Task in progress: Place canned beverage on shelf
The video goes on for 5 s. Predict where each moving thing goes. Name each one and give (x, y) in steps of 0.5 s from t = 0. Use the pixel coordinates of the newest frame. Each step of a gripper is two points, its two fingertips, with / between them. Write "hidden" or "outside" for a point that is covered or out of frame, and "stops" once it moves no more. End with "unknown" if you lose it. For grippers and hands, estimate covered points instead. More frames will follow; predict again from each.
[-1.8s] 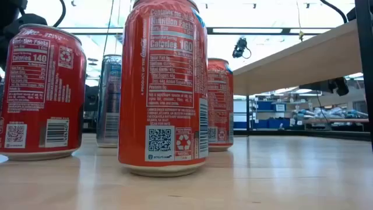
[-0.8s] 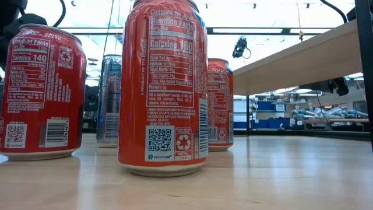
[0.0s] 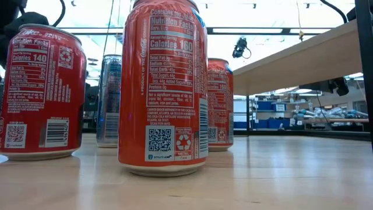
robot's left gripper: (91, 82)/(89, 71) (102, 43)/(101, 26) (102, 37)/(100, 19) (104, 8)/outside (109, 11)/outside (113, 25)/(116, 9) (106, 39)/(109, 23) (102, 38)/(102, 20) (100, 36)/(99, 19) stops
robot's right gripper: (287, 74)/(299, 88) (289, 48)/(298, 68) (299, 27)/(300, 51) (289, 5)/(287, 32) outside/(239, 14) outside/(212, 12) outside/(194, 16) (201, 20)/(207, 47) (194, 36)/(198, 58) (196, 55)/(200, 71) (201, 72)/(210, 89)

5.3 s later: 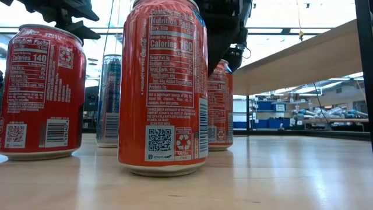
orange Fanta can: (211, 105) (214, 85) (215, 56) (220, 35) (232, 47) (237, 61) stops
robot's left gripper: (99, 37)/(98, 20) (99, 37)/(98, 20) (99, 37)/(98, 20) (103, 36)/(104, 19) (112, 37)/(116, 22) (112, 37)/(117, 22) (112, 37)/(117, 22) (112, 37)/(117, 22) (111, 35)/(116, 19) (109, 31)/(112, 14) (107, 29)/(109, 11)
robot's right gripper: (201, 79)/(210, 93) (206, 71)/(209, 84) (216, 22)/(205, 40) (230, 9)/(216, 22) (234, 36)/(228, 46) (239, 49)/(233, 58) (237, 49)/(232, 59) (235, 39)/(237, 50) (224, 39)/(239, 48) (220, 46)/(241, 55) (223, 58)/(243, 65)

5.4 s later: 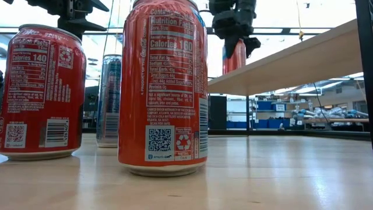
robot's right gripper: (229, 57)/(238, 66) (241, 54)/(232, 63) (241, 53)/(238, 62) (246, 59)/(242, 62) (242, 52)/(245, 56) (229, 24)/(245, 44) (204, 17)/(219, 37) (198, 38)/(213, 51) (202, 42)/(211, 49) (204, 47)/(213, 51) (209, 52)/(218, 56)

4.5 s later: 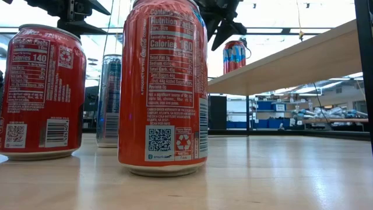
robot's left gripper: (106, 32)/(110, 14) (106, 32)/(110, 14) (106, 32)/(110, 14) (106, 32)/(110, 14) (106, 32)/(110, 14) (106, 32)/(110, 14) (106, 32)/(110, 15) (107, 32)/(109, 15) outside outside outside
robot's right gripper: (204, 47)/(213, 51) (209, 52)/(218, 56) (208, 51)/(219, 57) (207, 51)/(221, 58) (209, 53)/(223, 59) (214, 57)/(228, 61) (210, 53)/(223, 60) (199, 23)/(210, 39) outside outside outside

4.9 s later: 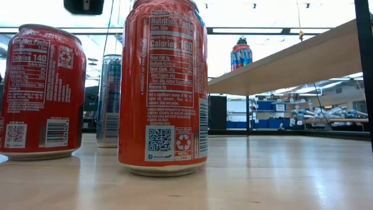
orange Fanta can: (164, 85) (164, 85) (164, 85) (164, 85) (164, 85) (169, 86) (180, 86) (223, 87) (248, 90) (248, 90) (244, 89)
robot's right gripper: outside outside outside outside outside/(152, 19) (148, 24)/(172, 58) (185, 48)/(188, 70) (270, 59)/(222, 74) (277, 5)/(240, 53) outside/(248, 44) (204, 19)/(248, 59)

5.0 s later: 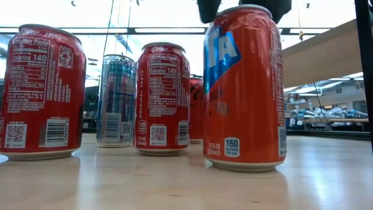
orange Fanta can: (244, 89) (242, 89) (251, 88) (242, 70) (233, 52) (223, 44) (214, 53) (214, 54) (217, 58) (216, 61) (216, 62)
robot's right gripper: (204, 19)/(248, 59) (209, 76)/(251, 100) (232, 83)/(257, 102) outside/(243, 30) (217, 26)/(223, 41) (219, 45)/(226, 54) (206, 57)/(216, 64) (206, 58)/(217, 64) (209, 59)/(220, 64) stops

